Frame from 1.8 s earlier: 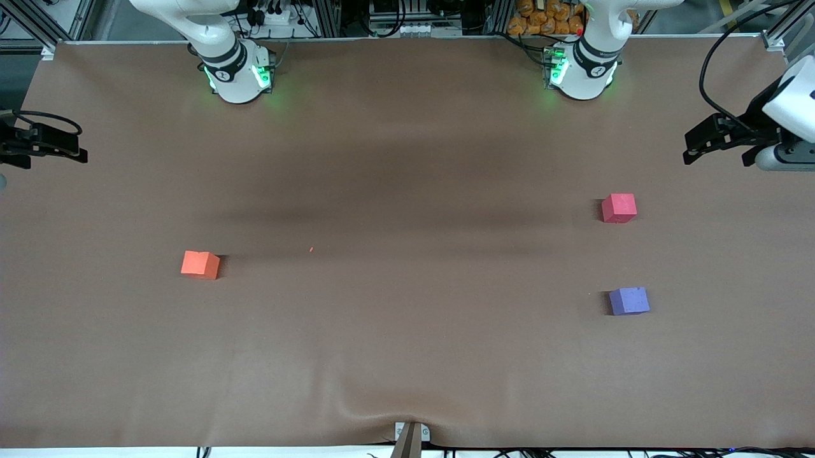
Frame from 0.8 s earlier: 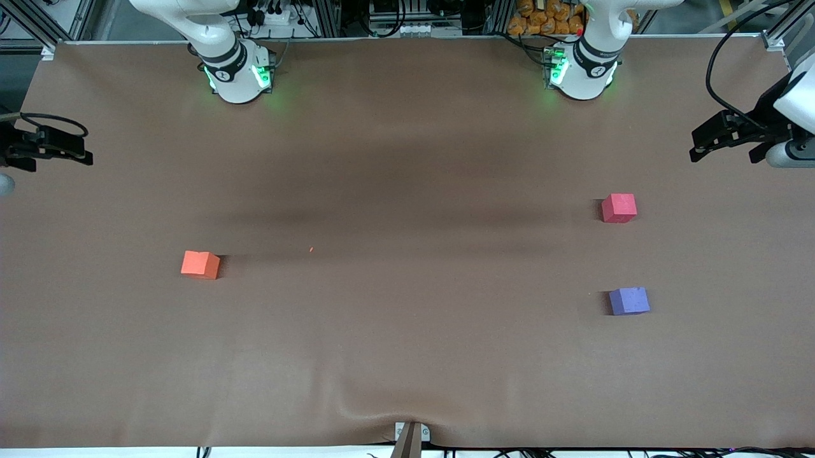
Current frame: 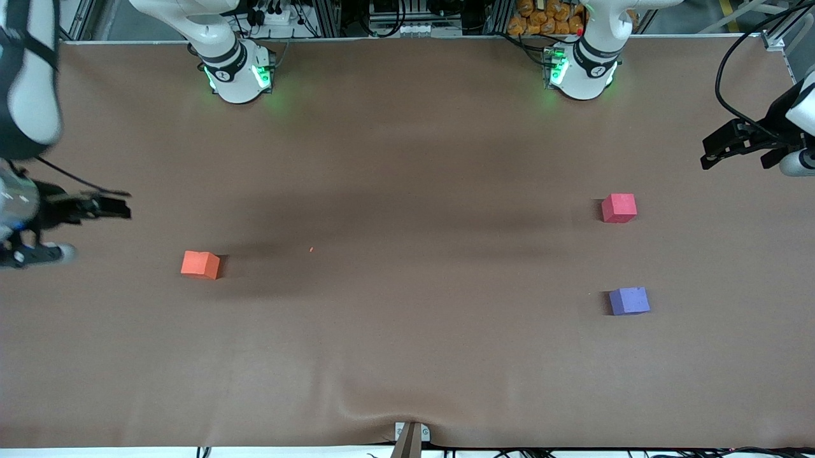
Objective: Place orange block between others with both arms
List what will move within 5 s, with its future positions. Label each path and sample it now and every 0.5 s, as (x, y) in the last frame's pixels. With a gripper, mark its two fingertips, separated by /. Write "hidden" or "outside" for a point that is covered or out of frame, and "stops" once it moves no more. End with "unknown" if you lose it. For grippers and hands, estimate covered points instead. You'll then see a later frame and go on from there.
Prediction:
orange block: (200, 265) (200, 265) (200, 265) (200, 265) (229, 259) (287, 248) (345, 237) (399, 223) (423, 217) (430, 219) (432, 221)
robot's left gripper: (705, 165)/(760, 163) (713, 165)/(768, 163) (716, 165)/(772, 162) stops
robot's right gripper: (82, 220)/(128, 214) (144, 256)/(182, 251) (166, 272)/(201, 268) (171, 273)/(205, 269) (182, 271)/(204, 269) (202, 284)/(221, 282) (326, 244)/(344, 246) (389, 226)/(407, 225) (413, 217)/(432, 215) (406, 222)/(438, 218) (363, 215)/(401, 211)

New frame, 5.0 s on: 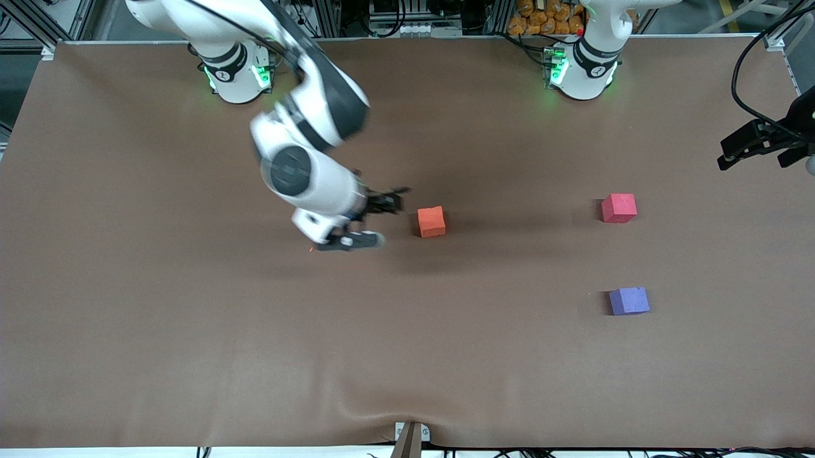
robot's left gripper: (722, 166)/(777, 163) (721, 168)/(776, 165) (713, 170)/(768, 168) (699, 173)/(753, 172) (667, 180)/(720, 183) (589, 191)/(638, 192) (482, 207)/(526, 201) (421, 214)/(459, 206) (410, 224)/(444, 216) (416, 225)/(448, 216) (418, 223)/(450, 214)
robot's right gripper: (353, 213)/(391, 209) (213, 161)/(261, 161) (65, 152)/(116, 145) (32, 170)/(86, 165) (41, 178)/(94, 173) (40, 177)/(92, 172) (45, 177)/(97, 172) (50, 178)/(102, 172) stops

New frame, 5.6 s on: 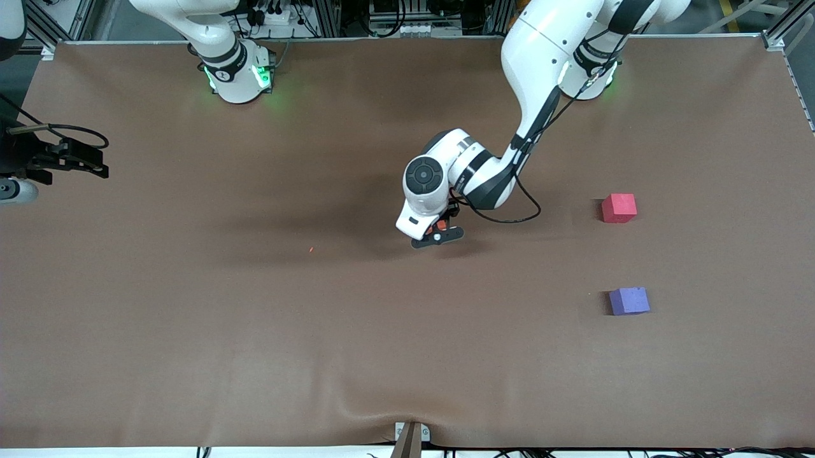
orange block: (432, 221) (465, 238) hidden (627, 268) (621, 263) stops
robot's left gripper: (419, 222)/(442, 217) (443, 244)/(464, 239) (532, 272)/(554, 270) (617, 267)/(639, 267) (615, 261)/(635, 261) (611, 255)/(631, 256) (611, 255)/(631, 255) stops

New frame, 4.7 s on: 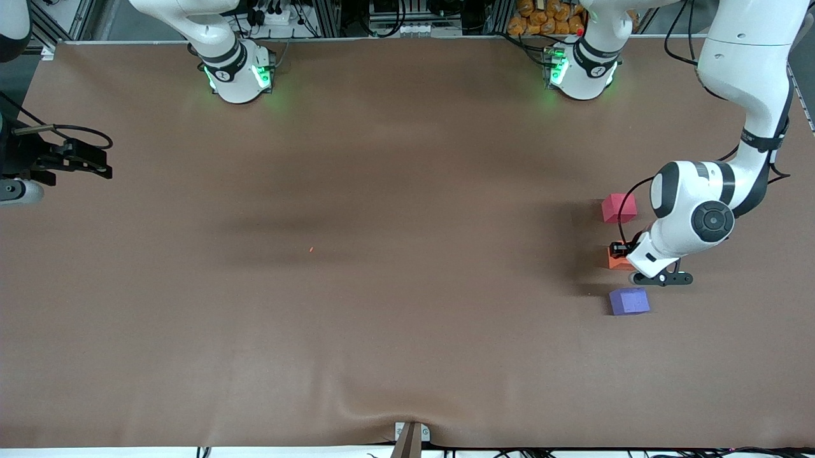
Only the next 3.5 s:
robot's left gripper: (616, 255)/(636, 255) (615, 261)/(645, 260) (627, 265)/(665, 263) (682, 250)/(731, 246) (681, 199)/(735, 198) (686, 177)/(742, 177) (683, 167)/(740, 167) (689, 144)/(745, 143)
robot's right gripper: (56, 180)/(109, 174) (56, 179)/(108, 173) (47, 149)/(99, 144) (45, 145)/(98, 139) (39, 153)/(93, 148) (39, 150)/(92, 145) (38, 144)/(91, 139) (39, 143)/(91, 137)

